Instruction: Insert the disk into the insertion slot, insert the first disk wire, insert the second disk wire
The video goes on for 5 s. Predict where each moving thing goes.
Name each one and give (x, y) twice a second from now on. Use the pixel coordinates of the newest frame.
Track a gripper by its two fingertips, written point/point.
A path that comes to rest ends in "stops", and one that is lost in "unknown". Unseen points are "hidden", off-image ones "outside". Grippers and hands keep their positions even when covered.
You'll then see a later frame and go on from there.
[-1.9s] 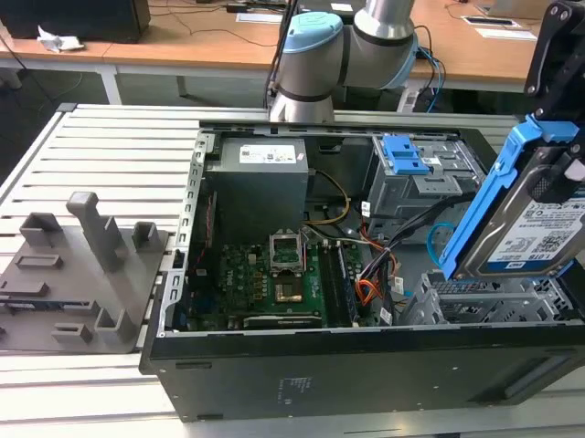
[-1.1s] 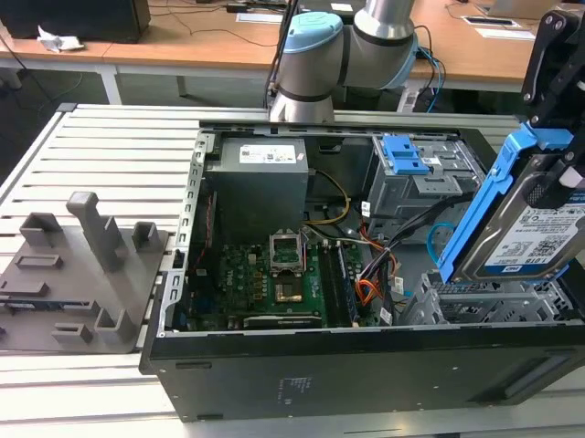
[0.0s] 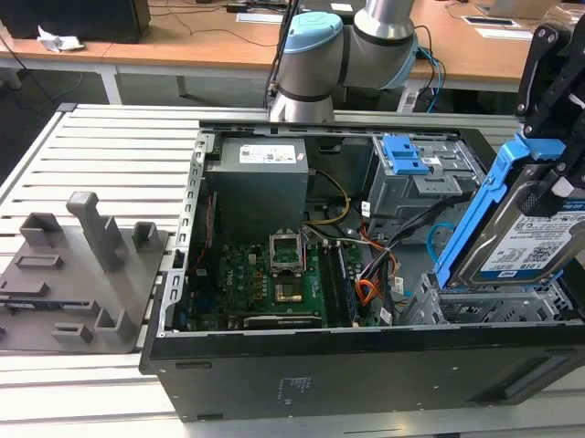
hard disk in blue caddy: (529, 219) (527, 223) (524, 227) (521, 224) (515, 214) (516, 216) (518, 219) (520, 223) (519, 227) (515, 233) (510, 239)
gripper: (512, 184)/(529, 209) (509, 188)/(526, 212) (506, 193)/(522, 217) (504, 194)/(520, 219) (496, 182)/(511, 206) (495, 183)/(510, 206) (499, 188)/(513, 210) (501, 191)/(515, 214) (499, 196)/(514, 218) (495, 202)/(509, 224) (490, 209)/(503, 232)

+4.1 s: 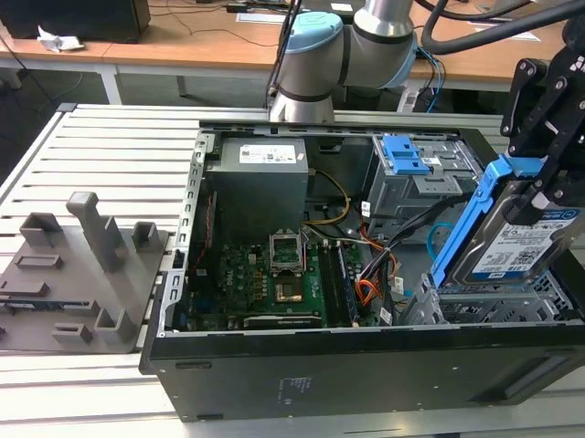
hard disk in blue caddy: (518, 228) (514, 234) (509, 241) (504, 248) (500, 254) (497, 258) (491, 267) (484, 278) (477, 290) (470, 301) (466, 308)
gripper: (499, 197)/(513, 219) (494, 203)/(508, 226) (489, 212)/(502, 234) (484, 219)/(496, 241) (480, 224)/(493, 246) (478, 228)/(490, 250) (478, 228)/(489, 250) (476, 225)/(491, 253) (476, 225)/(491, 253) (483, 238)/(484, 241) (484, 239)/(484, 240)

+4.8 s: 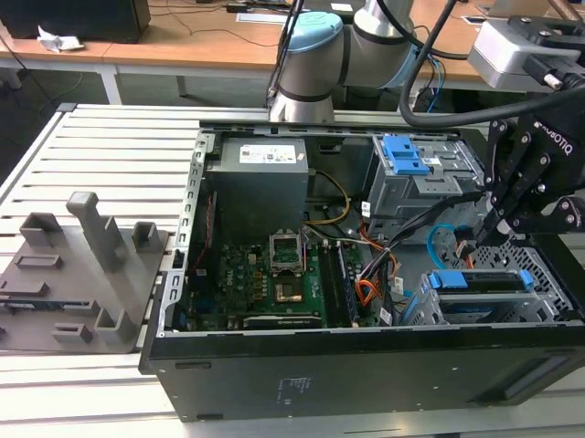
gripper: (483, 239)/(483, 240) (495, 238)/(496, 239) (506, 238)/(507, 239) (504, 242)/(504, 243) (501, 247)/(501, 247) (498, 252)/(498, 252) (497, 253)/(497, 253) (497, 253)/(497, 253) (497, 253)/(497, 253) (501, 253)/(501, 253) (512, 252)/(513, 253)

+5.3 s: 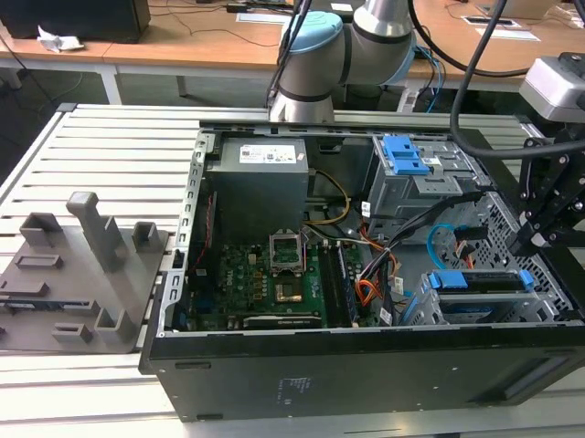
gripper: (516, 250)/(516, 251) (516, 250)/(516, 250) (513, 245)/(519, 255) (511, 239)/(523, 260) (508, 234)/(520, 255) (498, 217)/(510, 236) (492, 215)/(503, 233) (482, 215)/(492, 233) (473, 220)/(482, 237) (470, 223)/(479, 241) (471, 226)/(477, 238)

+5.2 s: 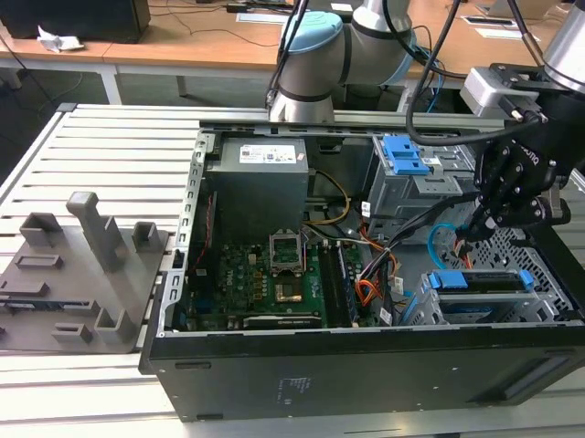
red and orange disk wire with black connector: (463, 248) (463, 248) (466, 247) (471, 245) (472, 248) (474, 250) (476, 253) (478, 256) (480, 259) stops
gripper: (473, 230)/(475, 235) (473, 230)/(475, 234) (477, 230)/(479, 234) (485, 230)/(487, 234) (486, 233)/(489, 237) (490, 240)/(493, 244) (494, 246)/(496, 251) (496, 250)/(499, 255) (499, 254)/(501, 259) (498, 259)/(501, 264) (498, 263)/(501, 268)

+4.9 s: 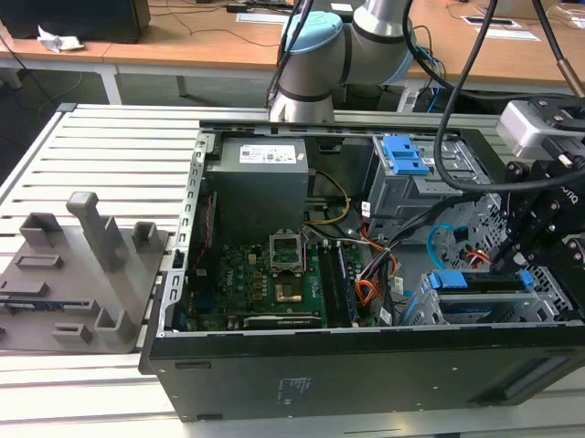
gripper: (498, 262)/(501, 267) (498, 265)/(500, 270) (497, 267)/(500, 272) (496, 269)/(498, 274) (496, 271)/(499, 275) (495, 271)/(498, 276) (494, 268)/(500, 278) (508, 251)/(514, 262) (513, 245)/(519, 256) (513, 245)/(519, 256) (516, 250)/(517, 250)

